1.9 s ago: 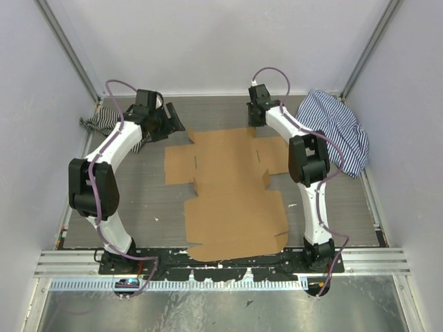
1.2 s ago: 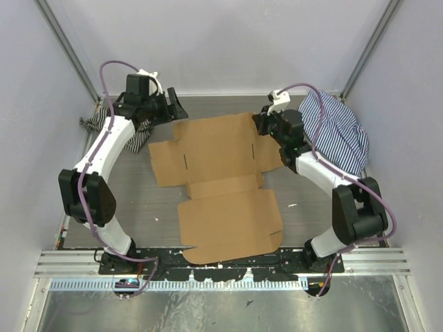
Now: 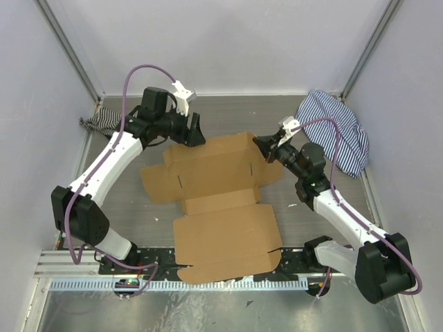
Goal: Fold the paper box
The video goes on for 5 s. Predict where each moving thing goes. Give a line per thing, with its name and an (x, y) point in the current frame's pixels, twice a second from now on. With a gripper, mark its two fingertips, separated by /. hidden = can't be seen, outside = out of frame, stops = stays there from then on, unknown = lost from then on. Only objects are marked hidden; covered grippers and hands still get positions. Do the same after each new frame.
brown cardboard box blank: (219, 205) (218, 209) (219, 210) (222, 205) (227, 201) (230, 203) (230, 204) (230, 205) stops
robot's left gripper: (192, 135)/(205, 141) (198, 138)/(209, 145) (207, 147)/(210, 149) (206, 143)/(206, 143) (205, 148)/(205, 148) (206, 155)/(206, 155) (213, 159)/(213, 159) stops
robot's right gripper: (254, 137)/(254, 137) (253, 139)/(253, 139) (252, 140)/(252, 139) (257, 121)/(263, 119) (273, 142)/(279, 142) (282, 138)/(287, 139) (263, 129)/(266, 130) (255, 132)/(256, 133) (258, 147)/(260, 147) (253, 158)/(256, 157) (252, 163)/(260, 161)

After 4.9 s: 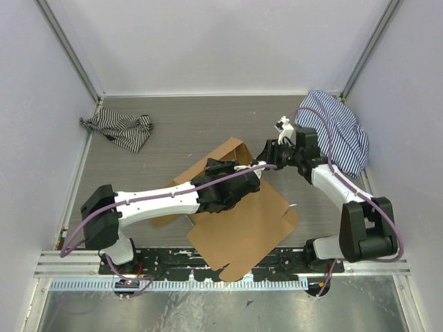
brown cardboard box blank: (229, 207) (228, 207) (222, 202) (218, 200) (215, 201) (215, 201) (215, 201) (215, 202) (217, 208) stops
robot's left gripper: (210, 159)/(210, 159) (209, 159)/(209, 159) (207, 157)/(208, 160) (199, 147)/(207, 159) (164, 137)/(184, 142) (155, 151)/(174, 149) (152, 158)/(172, 155) (151, 158)/(171, 155) (151, 158)/(171, 156) (154, 142)/(175, 144) (171, 139)/(189, 143)
robot's right gripper: (252, 163)/(259, 162) (247, 166)/(254, 163) (244, 166)/(251, 162) (240, 164)/(246, 159) (234, 129)/(250, 126) (218, 134)/(233, 131) (202, 131)/(211, 127) (200, 134)/(204, 131) (208, 138)/(208, 137) (214, 124)/(214, 124) (222, 133)/(222, 133)

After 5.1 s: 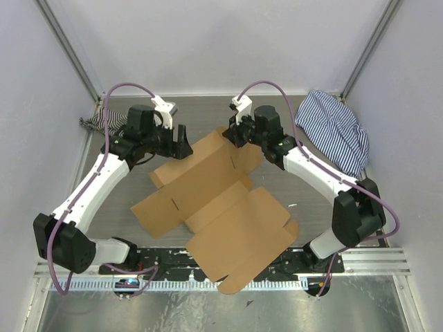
brown cardboard box blank: (217, 207) (218, 209) (219, 210) (221, 211) (223, 212) (224, 213) stops
robot's left gripper: (175, 147)/(192, 151) (185, 153)/(197, 157) (194, 159)/(194, 160) (196, 158)/(196, 158) (201, 164)/(201, 164) (203, 167)/(203, 167) (201, 172)/(201, 172) (202, 171)/(202, 171) (203, 170)/(203, 170) (207, 173)/(207, 173) (206, 174)/(206, 174)
robot's right gripper: (224, 133)/(224, 133) (226, 136)/(226, 136) (227, 138)/(228, 137) (238, 135)/(251, 130) (277, 122)/(289, 123) (266, 133)/(277, 134) (262, 136)/(270, 137) (257, 133)/(258, 133) (234, 146)/(235, 146) (237, 156)/(238, 156) (273, 134)/(274, 135)

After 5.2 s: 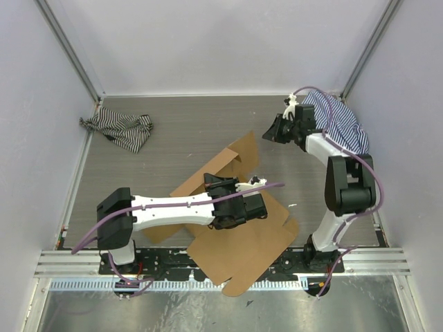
robot's left gripper: (207, 174)/(207, 174) (207, 175)/(207, 175) (210, 173)/(210, 173) (209, 174)/(209, 174) (210, 175)/(210, 175) (210, 176)/(210, 176) (210, 176)/(210, 176) (210, 176)/(210, 176) (213, 178)/(213, 178) (213, 178)/(213, 178) (216, 177)/(216, 177)
robot's right gripper: (264, 136)/(266, 137) (254, 143)/(255, 144) (258, 155)/(259, 155) (254, 167)/(262, 167) (244, 176)/(253, 173) (237, 175)/(244, 170) (238, 174)/(246, 168) (237, 178)/(249, 168) (238, 180)/(250, 172) (242, 173)/(252, 167) (237, 171)/(246, 165)

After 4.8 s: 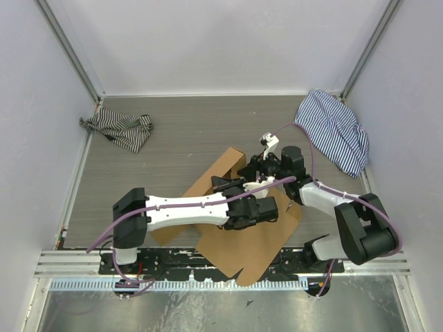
brown cardboard box blank: (233, 216) (235, 215) (237, 214) (237, 213) (223, 207) (223, 200) (226, 196) stops
robot's left gripper: (214, 177)/(214, 177) (218, 177)/(218, 177) (220, 176)/(220, 176) (221, 178)/(221, 178) (217, 174)/(221, 182) (211, 171)/(220, 181) (159, 155)/(184, 159) (151, 146)/(177, 147) (125, 151)/(148, 145) (125, 164)/(142, 153) (138, 168)/(152, 158)
robot's right gripper: (238, 171)/(247, 164) (240, 168)/(243, 166) (239, 165)/(240, 165) (237, 166)/(243, 164) (237, 165)/(238, 165) (247, 162)/(248, 161) (255, 162)/(260, 161) (258, 160)/(266, 159) (263, 153)/(275, 151) (261, 163)/(271, 162) (258, 163)/(263, 162)

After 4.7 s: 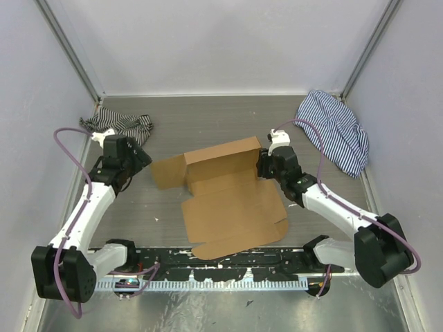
brown cardboard box blank: (227, 197) (226, 196) (226, 195) (227, 196) (227, 197) (224, 197) (218, 197) (216, 197) (212, 198) (212, 201) (212, 204)
robot's left gripper: (132, 168)/(148, 157) (143, 170)/(154, 162) (151, 180)/(161, 173) (171, 181)/(182, 178) (177, 180)/(189, 180) (181, 179)/(193, 179) (181, 168)/(192, 169) (181, 167)/(183, 167) (175, 168)/(176, 168) (171, 168)/(172, 168) (160, 177)/(174, 173)
robot's right gripper: (258, 164)/(268, 162) (259, 162)/(261, 162) (259, 163)/(260, 162) (259, 163)/(260, 163) (258, 163)/(259, 163) (256, 165)/(257, 165) (255, 170)/(256, 169) (254, 170)/(255, 170) (250, 172)/(251, 172) (247, 173)/(249, 173) (246, 173)/(247, 172)

